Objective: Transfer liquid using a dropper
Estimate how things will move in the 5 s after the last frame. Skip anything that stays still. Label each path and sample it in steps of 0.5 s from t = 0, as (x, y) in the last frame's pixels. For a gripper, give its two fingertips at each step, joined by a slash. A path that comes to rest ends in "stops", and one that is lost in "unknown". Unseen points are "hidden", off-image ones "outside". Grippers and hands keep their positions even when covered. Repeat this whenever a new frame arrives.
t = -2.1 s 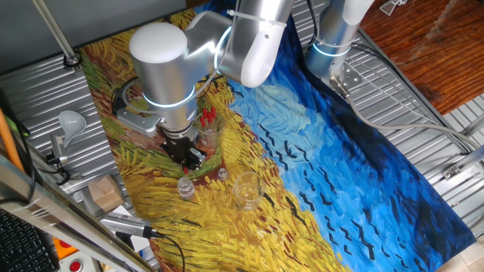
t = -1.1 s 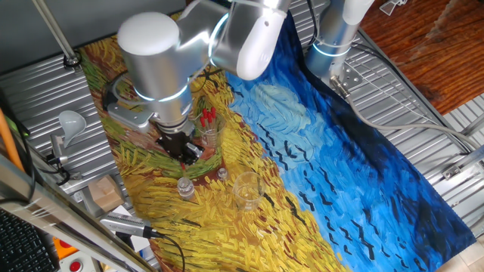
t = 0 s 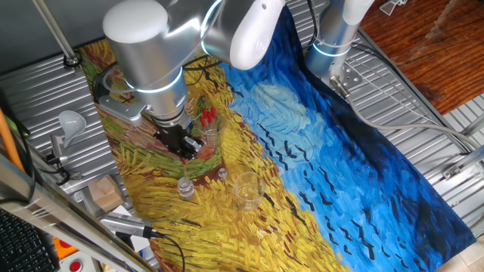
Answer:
glass dropper with red bulb: (185, 168) (187, 167) (187, 167) (187, 165) (187, 165) (186, 165) (185, 162) (188, 159) (198, 156) stops
gripper: (187, 159)/(184, 159) (189, 157)/(187, 156) (189, 157)/(187, 156) (188, 154)/(186, 153) (189, 156)/(187, 155) (189, 156)/(187, 155) (186, 153)/(184, 152) (184, 149)/(182, 148) (197, 146)/(195, 145) stops

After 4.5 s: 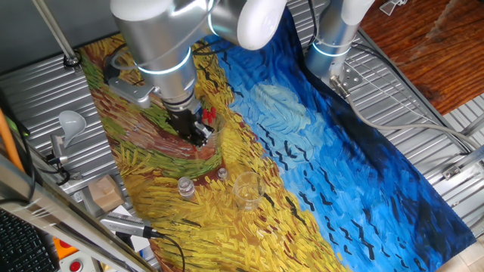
glass dropper with red bulb: (197, 156) (201, 156) (222, 159) (222, 159) (222, 159) (238, 160) (242, 162) (246, 164) (247, 167) (248, 169) (248, 172)
gripper: (198, 146)/(196, 145) (199, 147)/(197, 146) (222, 148)/(220, 148) (223, 149)/(221, 148) (226, 149)/(223, 149) (242, 150)/(240, 149) (250, 154)/(247, 153) (250, 154)/(247, 154) (250, 155)/(247, 154) (250, 159)/(248, 158) (252, 164)/(249, 163)

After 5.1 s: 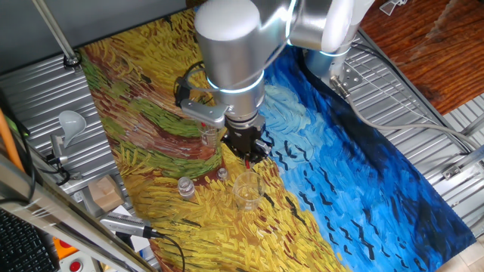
glass dropper with red bulb: (248, 173) (250, 180) (251, 183) (251, 184) (251, 184) (250, 187) stops
gripper: (252, 164)/(249, 163) (253, 172)/(251, 171) (254, 174)/(252, 174) (254, 175)/(252, 174) (254, 178)/(252, 177) (254, 180)/(252, 179) (254, 183)/(252, 182) (254, 183)/(252, 182) (255, 184)/(251, 182) stops

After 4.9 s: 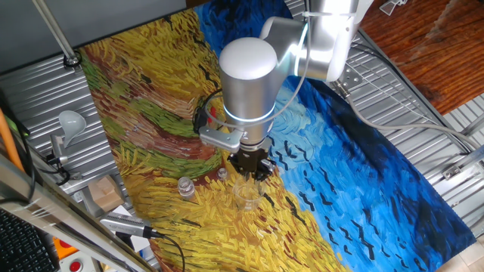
gripper: (256, 181)/(250, 179) (253, 181)/(247, 179) (248, 178)/(241, 176) (248, 175)/(242, 173) (250, 175)/(243, 173) (251, 175)/(244, 173) (249, 174)/(246, 173) stops

